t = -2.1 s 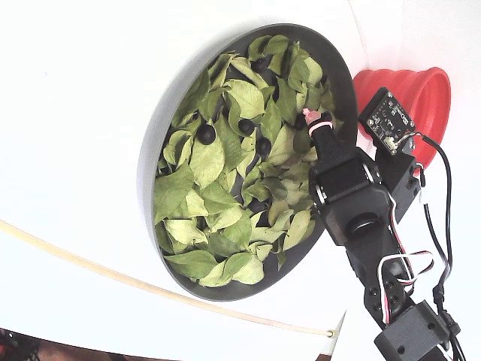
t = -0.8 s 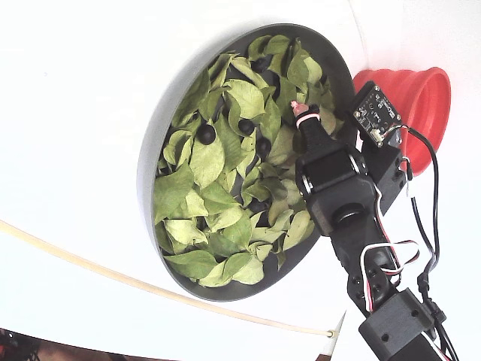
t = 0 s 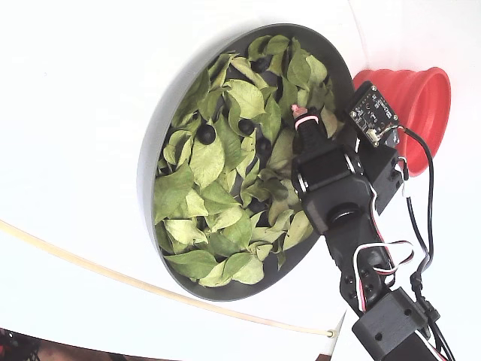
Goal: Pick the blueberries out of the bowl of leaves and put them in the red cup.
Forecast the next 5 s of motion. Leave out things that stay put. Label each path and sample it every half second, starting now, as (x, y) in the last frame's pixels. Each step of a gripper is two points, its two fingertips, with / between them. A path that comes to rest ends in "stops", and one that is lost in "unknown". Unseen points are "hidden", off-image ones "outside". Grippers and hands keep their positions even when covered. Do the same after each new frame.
gripper: (310, 127)/(309, 123) (306, 130)/(305, 127) (310, 130)/(308, 128) (325, 132)/(324, 130) (335, 137)/(334, 134) (361, 140)/(360, 138) (387, 145)/(386, 142) (390, 156)/(389, 153) (430, 153)/(430, 150) (450, 151)/(450, 149) (440, 154)/(439, 151)

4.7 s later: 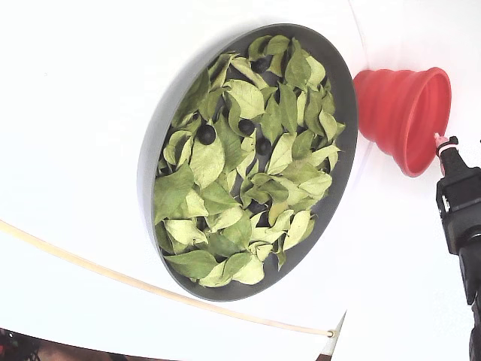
gripper: (446, 153)/(446, 150) (440, 153)/(438, 143) (432, 151)/(430, 143) (425, 150)/(423, 142) (407, 154)/(405, 145) (367, 160)/(364, 152) (341, 166)/(338, 158) (337, 161)/(333, 153) (310, 163)/(306, 155) (287, 167)/(282, 158) (281, 159)/(276, 150)

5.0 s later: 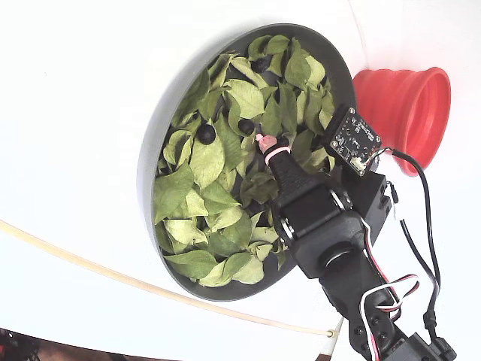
gripper: (281, 159)/(276, 150) (277, 155)/(272, 146) (273, 153)/(269, 144) (272, 155)/(269, 149) (272, 154)/(271, 151) (280, 160)/(278, 157) (297, 156)/(296, 153) (316, 157)/(315, 154) (343, 162)/(342, 159) (351, 171)/(350, 168) (388, 168)/(387, 165)

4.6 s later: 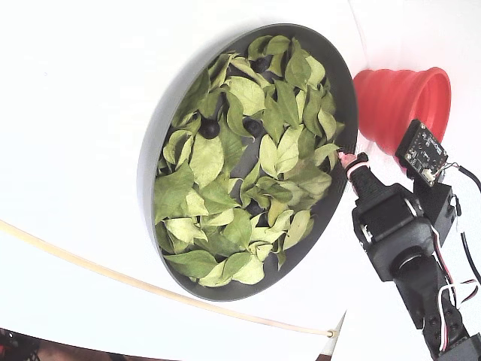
gripper: (358, 170)/(356, 167) (393, 167)/(392, 164) (424, 161)/(423, 159) (444, 160)/(443, 157) (436, 159)/(436, 156) (434, 156)/(431, 147) (440, 151)/(437, 141) (431, 150)/(429, 140) (415, 151)/(412, 142) (380, 157)/(377, 148) (360, 153)/(357, 144)

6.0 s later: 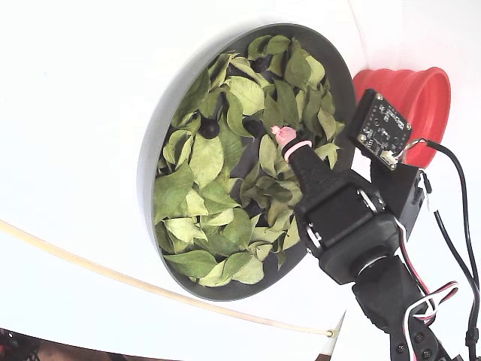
dark green leaf: hidden hidden hidden hidden hidden hidden (234, 147) (234, 151) (243, 161) (264, 169) (281, 180)
gripper: (298, 150)/(292, 142) (274, 156)/(268, 148) (278, 145)/(272, 137) (271, 142)/(266, 133) (265, 139)/(261, 130) (262, 136)/(257, 128) (260, 135)/(258, 131) (260, 138)/(258, 135) (269, 147)/(267, 144) (287, 150)/(285, 147) (310, 158)/(308, 155)

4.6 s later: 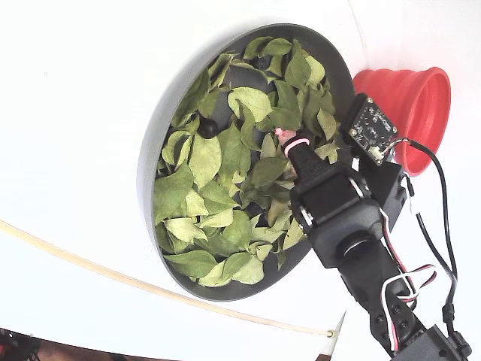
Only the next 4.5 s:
dark green leaf: (268, 171) (284, 182) (311, 186) (346, 181) (363, 178) (394, 173) (414, 174) (408, 173) (397, 172) (387, 172)
gripper: (295, 150)/(294, 147) (310, 161)/(309, 158) (327, 167)/(326, 164) (368, 161)/(367, 158) (388, 160)/(387, 157) (420, 155)/(419, 152) (440, 156)/(439, 153) (432, 157)/(431, 154) (430, 155)/(425, 141) (410, 161)/(406, 148)

